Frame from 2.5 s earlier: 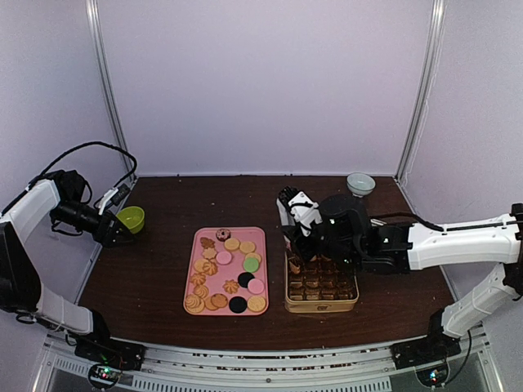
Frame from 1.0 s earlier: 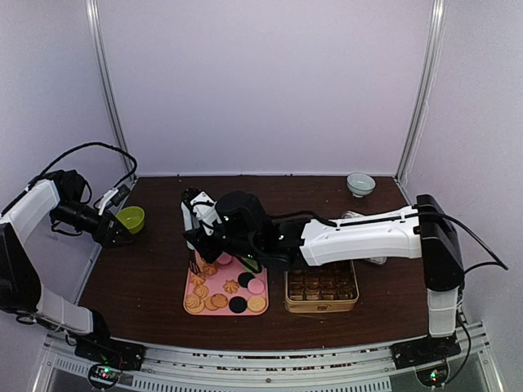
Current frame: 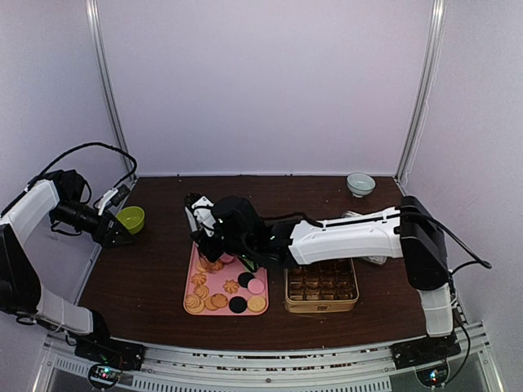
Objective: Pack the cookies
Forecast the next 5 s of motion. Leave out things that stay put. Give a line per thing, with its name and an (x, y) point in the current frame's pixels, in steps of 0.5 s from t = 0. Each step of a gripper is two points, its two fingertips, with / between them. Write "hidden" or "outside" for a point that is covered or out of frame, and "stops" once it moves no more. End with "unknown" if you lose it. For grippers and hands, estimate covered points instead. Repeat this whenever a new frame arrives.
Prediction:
white-handled metal tongs: (197, 237) (200, 235) (200, 229) (203, 230) (205, 234) (206, 237) (208, 238) (210, 239) stops
robot's right gripper: (193, 234)/(205, 225) (195, 231)/(203, 225) (193, 221)/(201, 215) (200, 224)/(208, 218) (199, 228)/(208, 222) (198, 236)/(207, 230) (197, 239)/(211, 228) (194, 230)/(207, 221) (199, 216)/(208, 211) (222, 238)/(228, 235) (220, 243)/(224, 241)

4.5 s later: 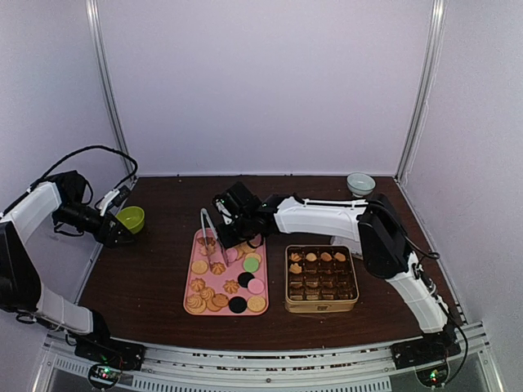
white-handled metal tongs: (212, 239) (212, 239) (209, 240) (206, 242) (204, 240) (200, 213) (190, 160) (181, 144) (179, 142) (182, 142) (189, 140)
robot's left gripper: (127, 232)/(137, 241) (125, 231)/(136, 241) (124, 229)/(135, 240) (124, 229)/(135, 240) (124, 229)/(135, 240) (126, 215)/(136, 225) (159, 183)/(157, 186) (179, 175)/(174, 173) (181, 172)/(175, 170) (179, 175)/(169, 173) (177, 178)/(168, 178)
robot's right gripper: (222, 238)/(228, 236) (220, 243)/(224, 242) (225, 248)/(226, 247) (223, 252)/(228, 250) (225, 250)/(226, 250) (223, 232)/(223, 232) (203, 180)/(203, 180) (190, 171)/(190, 172) (189, 167)/(189, 167) (199, 172)/(200, 172) (201, 164)/(201, 164)

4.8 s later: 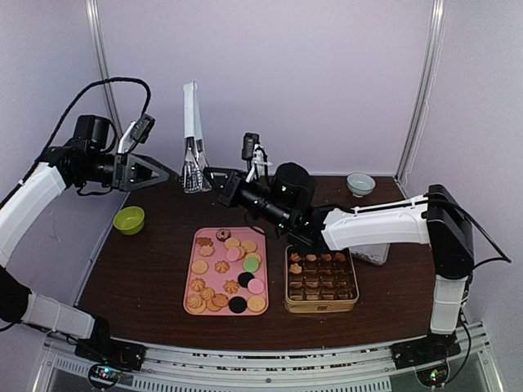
white-handled metal tongs: (194, 140) (180, 139) (175, 139) (175, 151) (180, 167) (186, 185) (191, 203) (199, 214) (208, 223) (220, 235) (223, 236)
robot's left gripper: (176, 176)/(167, 177) (179, 180)/(170, 178) (176, 177)/(176, 177) (175, 190)/(175, 190) (173, 236)/(173, 237) (172, 242)/(171, 243) (168, 247)/(167, 248) (166, 250)/(165, 250) (170, 230)/(166, 257) (144, 205)/(154, 228) (143, 209)/(154, 231)
robot's right gripper: (205, 171)/(206, 171) (193, 167)/(193, 167) (187, 170)/(187, 170) (211, 166)/(219, 165) (209, 177)/(215, 171) (195, 183)/(198, 176) (191, 199)/(193, 193) (191, 201)/(192, 198) (205, 208)/(208, 205) (217, 237)/(222, 232) (221, 238)/(228, 230)

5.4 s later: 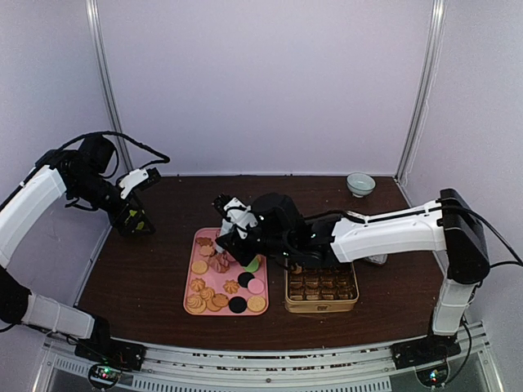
white-handled metal tongs: (226, 238) (223, 242) (224, 247) (226, 252) (229, 253) (231, 252) (232, 253) (232, 256) (235, 269) (241, 291) (243, 301)
orange swirl cookie: (221, 266) (223, 268) (224, 269) (226, 275) (229, 277) stops
robot's left gripper: (143, 209)/(154, 231) (142, 208)/(153, 230) (141, 207)/(153, 230) (142, 207)/(153, 229) (142, 208)/(154, 230) (143, 208)/(154, 230) (143, 208)/(154, 230) (143, 209)/(154, 231) (143, 211)/(154, 233) (169, 234)/(170, 255) (211, 257)/(203, 275)
robot's right gripper: (217, 241)/(225, 233) (212, 242)/(221, 233) (216, 250)/(225, 240) (218, 259)/(227, 248) (222, 257)/(233, 245) (225, 258)/(236, 246) (225, 259)/(234, 248) (223, 259)/(232, 246) (221, 246)/(226, 238) (234, 248)/(239, 242) (271, 263)/(280, 256)

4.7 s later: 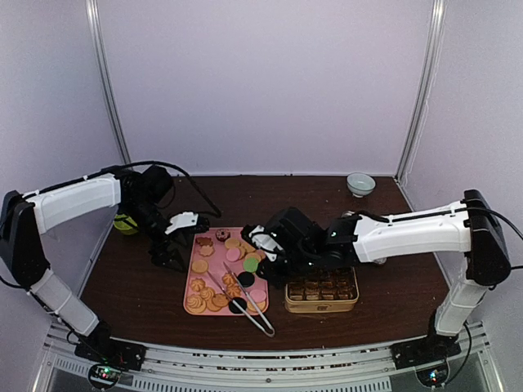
white-handled metal tongs: (243, 301) (245, 299) (252, 294) (250, 287) (247, 222) (244, 180) (244, 179) (243, 180) (241, 185) (242, 204) (241, 218)
robot's left gripper: (191, 248)/(186, 271) (216, 266)/(209, 278) (212, 281)/(212, 282) (207, 275)/(206, 276) (198, 226)/(198, 226) (205, 212)/(205, 212) (207, 219)/(206, 219) (206, 219)/(206, 219) (205, 222)/(205, 222) (207, 220)/(201, 229) (167, 208)/(171, 225)
robot's right gripper: (257, 273)/(263, 267) (282, 261)/(295, 254) (294, 252)/(305, 247) (291, 243)/(306, 237) (292, 205)/(316, 196) (260, 185)/(274, 178) (249, 168)/(255, 166) (245, 166)/(249, 167) (243, 167)/(245, 168) (243, 185)/(248, 183) (238, 208)/(246, 202)

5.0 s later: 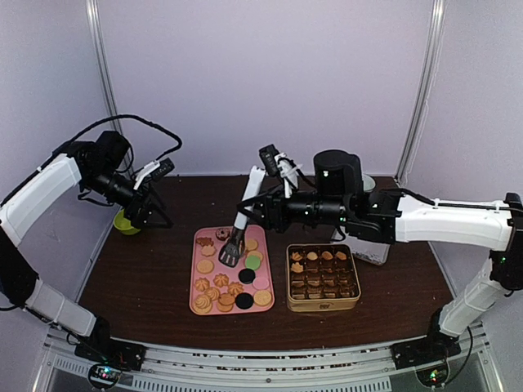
white-handled metal tongs: (241, 218) (219, 237) (213, 240) (212, 244) (212, 247) (214, 248) (218, 251) (249, 239) (288, 223) (315, 221) (318, 231)
orange swirl cookie: (221, 280) (221, 280) (221, 280) (221, 280) (221, 279) (222, 279) (224, 278) (249, 267) (283, 253) (308, 251) (312, 261)
robot's left gripper: (167, 208)/(171, 225) (138, 214)/(150, 227) (137, 219)/(148, 232) stops
robot's right gripper: (238, 208)/(246, 202) (210, 233)/(220, 224) (205, 236)/(216, 227) (203, 241)/(214, 232) (203, 244)/(215, 234) (206, 248)/(218, 239) (211, 247)/(221, 240) (213, 225)/(224, 218) (269, 208)/(280, 201) (310, 217)/(321, 211) (313, 223)/(324, 217)

